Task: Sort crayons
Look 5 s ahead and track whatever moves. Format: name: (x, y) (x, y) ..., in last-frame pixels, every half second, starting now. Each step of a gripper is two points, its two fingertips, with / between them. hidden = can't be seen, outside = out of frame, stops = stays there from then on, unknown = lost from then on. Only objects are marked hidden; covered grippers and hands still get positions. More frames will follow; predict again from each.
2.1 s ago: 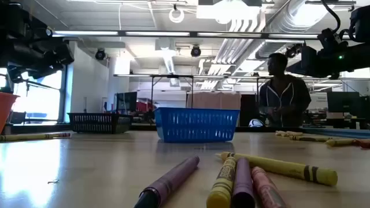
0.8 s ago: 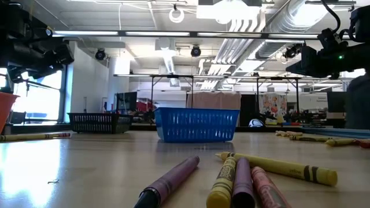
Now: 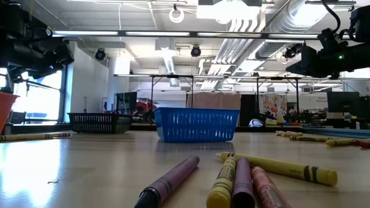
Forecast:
robot's right gripper: (287, 71)/(290, 72) (287, 71)/(290, 72) (287, 71)/(290, 72) (287, 71)/(290, 72) (287, 71)/(290, 72) (287, 71)/(290, 72) (287, 64)/(291, 66) (299, 44)/(302, 48) (300, 41)/(303, 45) (293, 43)/(296, 47) (281, 71)/(287, 72)

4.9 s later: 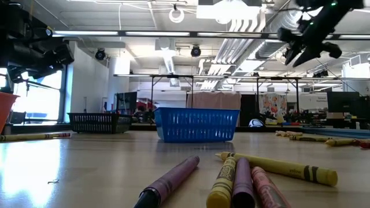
peach crayon: (280, 133) (280, 133) (280, 133) (276, 133) (267, 133) (261, 133) stops
yellow crayon: (292, 134) (292, 134) (292, 134) (292, 134) (292, 134) (292, 134) (292, 134) (292, 134) (302, 135) (310, 135) (312, 136)
robot's right gripper: (285, 67)/(291, 68) (284, 92)/(290, 92) (290, 117)/(296, 116) (288, 132)/(294, 131) (288, 132)/(294, 131) (288, 132)/(294, 132) (291, 133)/(293, 133) (292, 132)/(292, 132) (292, 127)/(292, 127) (297, 127)/(297, 127) (283, 127)/(283, 127)

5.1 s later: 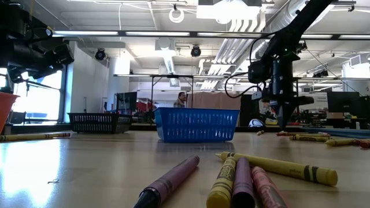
peach crayon: (260, 133) (260, 133) (260, 133) (260, 133) (260, 133) (259, 133) (259, 133) (254, 125) (237, 89) (224, 60) (215, 65)
robot's right gripper: (283, 127)/(283, 127) (267, 125)/(267, 125) (245, 122)/(245, 122) (242, 118)/(254, 122) (251, 125)/(262, 127) (253, 135)/(264, 136) (258, 137)/(263, 137) (256, 129)/(256, 129) (235, 84)/(235, 84) (228, 62)/(229, 63) (227, 66)/(227, 67)

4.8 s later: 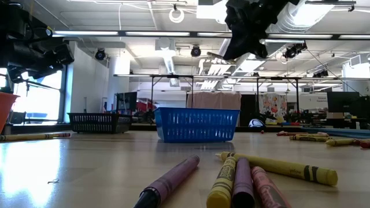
peach crayon: (221, 58) (204, 79) (196, 95) hidden hidden hidden hidden hidden hidden hidden hidden
yellow crayon: (312, 139) (312, 139) (312, 139) (312, 139) (312, 139) (312, 139) (311, 139) (306, 135) (263, 89) hidden hidden
robot's right gripper: (227, 60)/(227, 61) (207, 85)/(208, 85) (200, 97)/(203, 100) (216, 72)/(227, 82) (291, 88)/(303, 89) (303, 130)/(313, 130) (305, 143)/(314, 144) (308, 143)/(309, 143) (249, 84)/(250, 85) (208, 99)/(209, 99) (203, 96)/(207, 98)

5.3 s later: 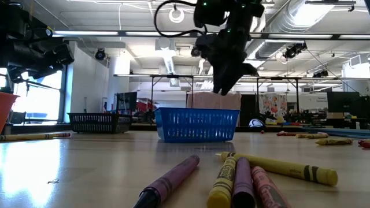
robot's right gripper: (220, 92)/(225, 94) (273, 84)/(277, 83) (302, 111)/(304, 110) (278, 118)/(280, 117) (267, 115)/(274, 116) (273, 120)/(280, 121) (272, 132)/(278, 133) (274, 128)/(280, 129) (284, 130)/(291, 130) (281, 135)/(288, 135) (283, 137)/(284, 137)

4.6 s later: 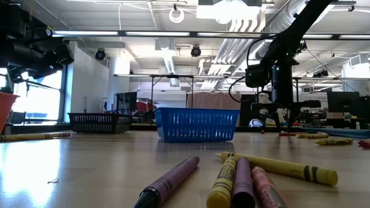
red crayon: (290, 134) (283, 133) (264, 109) (219, 82) (170, 71) (148, 73) (146, 73) stops
robot's left gripper: (58, 71)/(64, 69) (58, 71)/(64, 69) (58, 71)/(64, 69) (58, 71)/(64, 69) (58, 71)/(64, 69) (58, 71)/(64, 69) (58, 71)/(64, 69) (59, 71)/(64, 67) (76, 68)/(79, 62) (88, 54)/(89, 47) (107, 64)/(108, 57)
robot's right gripper: (281, 136)/(288, 136) (283, 137)/(284, 137) (267, 112)/(268, 113) (214, 76)/(214, 77) (163, 68)/(164, 68) (144, 70)/(144, 71) (144, 71)/(145, 71) (145, 71)/(145, 71) (145, 71)/(145, 72) (145, 73)/(146, 74) (143, 67)/(143, 68)

